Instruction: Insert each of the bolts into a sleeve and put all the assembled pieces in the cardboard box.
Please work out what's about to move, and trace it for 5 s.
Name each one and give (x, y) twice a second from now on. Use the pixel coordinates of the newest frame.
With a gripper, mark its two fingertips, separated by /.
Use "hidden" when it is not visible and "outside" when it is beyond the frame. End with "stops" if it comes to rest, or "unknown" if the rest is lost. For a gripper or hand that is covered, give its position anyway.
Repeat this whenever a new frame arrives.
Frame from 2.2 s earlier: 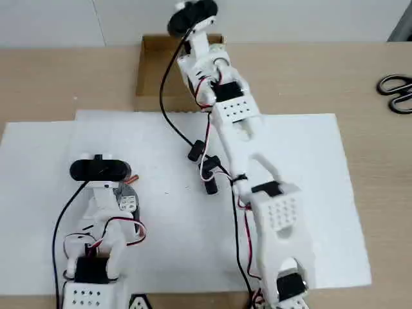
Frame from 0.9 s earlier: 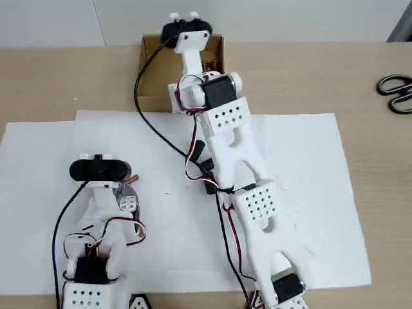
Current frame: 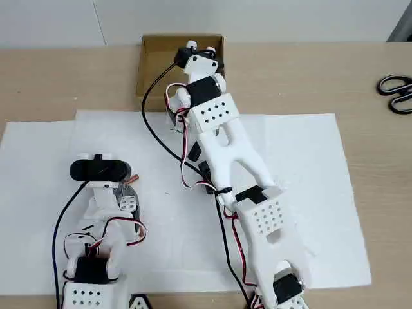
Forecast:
black sleeve: (196, 151) (195, 152) (192, 152) (183, 154) (173, 158) (171, 158) (171, 127) (232, 147) hidden hidden hidden
left gripper: (115, 182)/(122, 182) (115, 182)/(122, 182) (115, 182)/(122, 182) (115, 182)/(122, 182) (115, 182)/(122, 182) (115, 182)/(122, 182) (114, 181)/(122, 180) (101, 182)/(109, 180) (105, 192)/(116, 187) (109, 201)/(124, 194) (112, 204)/(130, 195)
right gripper: (184, 137)/(208, 148) (187, 147)/(209, 158) (185, 150)/(206, 158) (177, 153)/(196, 156) (165, 158)/(180, 158) (164, 158)/(178, 156) (165, 127)/(178, 127) (225, 144)/(239, 147) (255, 181)/(270, 186) (272, 198)/(287, 204) (275, 199)/(289, 205)

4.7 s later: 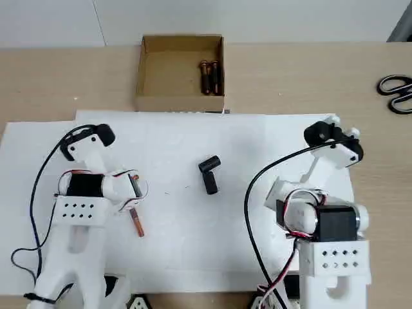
black sleeve: hidden hidden hidden hidden hidden (272, 186) (265, 194) (218, 194) (177, 209) (170, 212) (171, 212)
copper bolt: (135, 214) (135, 214) (135, 214) (135, 214) (135, 207) (127, 174) (111, 132) (113, 148) (135, 173) (144, 183) (150, 186)
left gripper: (110, 205)/(127, 196) (113, 205)/(131, 196) (114, 206)/(132, 198) (121, 213)/(140, 204) (126, 203)/(137, 198) (118, 167)/(129, 162) (102, 130)/(116, 125) (105, 143)/(118, 137) (128, 169)/(141, 164) (136, 177)/(149, 172) (141, 179)/(154, 175)
right gripper: (276, 200)/(290, 207) (275, 199)/(289, 205) (274, 198)/(288, 205) (274, 198)/(288, 205) (272, 196)/(286, 201) (263, 187)/(278, 189) (257, 196)/(273, 193) (211, 198)/(225, 191) (171, 215)/(185, 202) (164, 218)/(178, 204) (164, 217)/(178, 203)

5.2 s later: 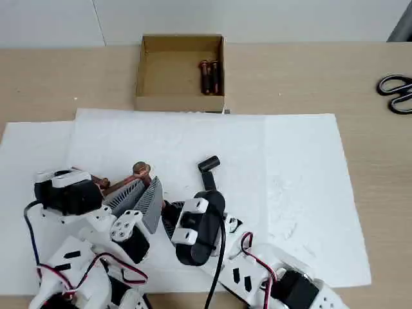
black sleeve: (171, 212) (172, 207) (173, 205) (173, 204) (170, 202) (170, 201) (171, 197) (169, 194) hidden hidden hidden
copper bolt: (153, 186) (151, 187) (150, 187) (149, 185) (143, 184) (143, 180) (144, 178) (143, 175) (162, 216) stops
left gripper: (144, 179)/(157, 176) (143, 182)/(155, 178) (143, 184)/(155, 181) (145, 187)/(157, 185) (139, 185)/(152, 183) (140, 182)/(152, 180) (143, 180)/(158, 178) (141, 179)/(157, 178) (138, 180)/(155, 178) (125, 177)/(143, 174) (119, 169)/(137, 164)
right gripper: (164, 216)/(178, 203) (166, 213)/(179, 199) (167, 210)/(180, 196) (167, 210)/(180, 196) (164, 208)/(177, 194) (164, 207)/(176, 192) (164, 203)/(176, 189) (163, 200)/(175, 187) (162, 198)/(167, 193) (181, 182)/(186, 179) (225, 178)/(231, 175)

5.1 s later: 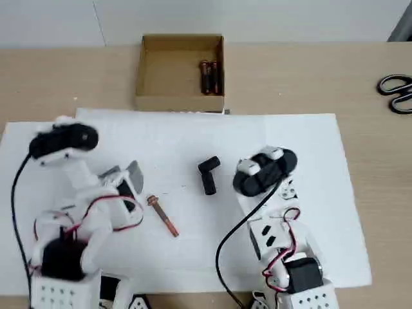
black sleeve: (209, 183) (209, 183) (209, 183) (209, 183) (209, 183) (209, 183) (209, 183) (209, 183) (217, 175) (225, 168) (241, 163)
left gripper: (118, 167)/(136, 162) (122, 159)/(145, 153) (93, 174)/(133, 163) (80, 173)/(118, 174) (61, 165)/(96, 166) (56, 165)/(92, 163) (55, 165)/(91, 161) (56, 164)/(92, 159) (61, 155)/(98, 150) (66, 146)/(104, 141) (72, 137)/(111, 132)
right gripper: (236, 178)/(242, 175) (254, 183)/(261, 181) (255, 184)/(262, 182) (256, 179)/(266, 176) (240, 172)/(262, 169) (214, 176)/(236, 170) (202, 179)/(224, 174) (198, 183)/(223, 179) (207, 176)/(228, 172) (217, 168)/(234, 166) (234, 162)/(248, 161)

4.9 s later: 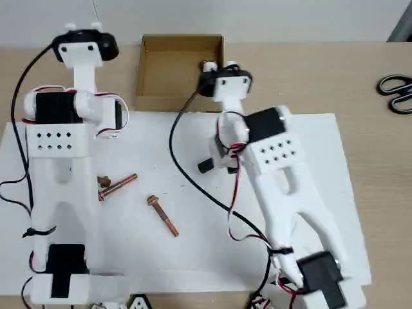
black sleeve: (232, 162) (261, 169) (268, 191) (278, 193) (287, 195) (289, 196) (289, 196) (289, 196) (289, 196) hidden (296, 187)
black sleeve: (209, 164) (209, 164) (209, 164) (209, 164) (209, 164) (213, 165) (218, 166) (223, 167) stops
copper bolt: (162, 216) (162, 216) (162, 216) (162, 216) (162, 216) (167, 216) (172, 217) (177, 218) stops
copper bolt: (91, 177) (91, 177) (91, 177) (91, 177) (91, 177) (97, 177) (105, 177) (112, 176) (116, 173) (124, 148) hidden
copper bolt: (117, 187) (117, 187) (117, 187) (117, 187) (117, 187) (120, 187) (125, 188) (130, 189) stops
white paper sheet: (166, 191) (166, 191) (166, 191) (166, 191) (166, 191) (170, 192) (175, 193) (180, 194) stops
left gripper: (70, 138)/(109, 134) (64, 139)/(102, 136) (49, 140)/(71, 154) (58, 147)/(77, 164) (68, 153)/(83, 173) (83, 158)/(94, 176) (100, 162)/(107, 178) (117, 167)/(120, 179) (123, 166)/(124, 176) (127, 143)/(128, 153) (131, 123)/(141, 131)
right gripper: (224, 162)/(239, 160) (254, 167)/(269, 169) (261, 188)/(276, 191) (270, 190)/(285, 194) (280, 191)/(294, 196) (281, 192)/(296, 197) (282, 192)/(297, 197) (282, 192)/(297, 197) (282, 193)/(297, 198) (280, 196)/(295, 200) (285, 186)/(303, 191)

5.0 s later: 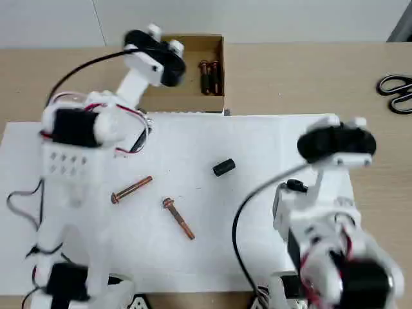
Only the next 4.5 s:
black sleeve: (296, 187) (294, 207) (244, 196) (215, 197) (207, 199) (205, 200) (205, 201) (204, 203) (202, 205) (202, 206)
copper bolt: hidden (132, 138) (145, 144) (164, 158) (181, 176) (185, 176) (187, 179) (192, 188) (197, 196) (202, 203)
left gripper: (131, 123)/(141, 131) (122, 122)/(137, 126) (129, 129)/(142, 126) (150, 145)/(163, 140) (167, 162)/(180, 157) (170, 160)/(183, 156) (173, 163)/(185, 159) (180, 175)/(194, 179) (187, 188)/(202, 199) (192, 198)/(208, 215)
right gripper: (285, 186)/(303, 191) (281, 203)/(303, 206) (233, 196)/(252, 193) (204, 199)/(223, 192) (196, 203)/(215, 192) (194, 205)/(212, 193) (193, 205)/(212, 193) stops

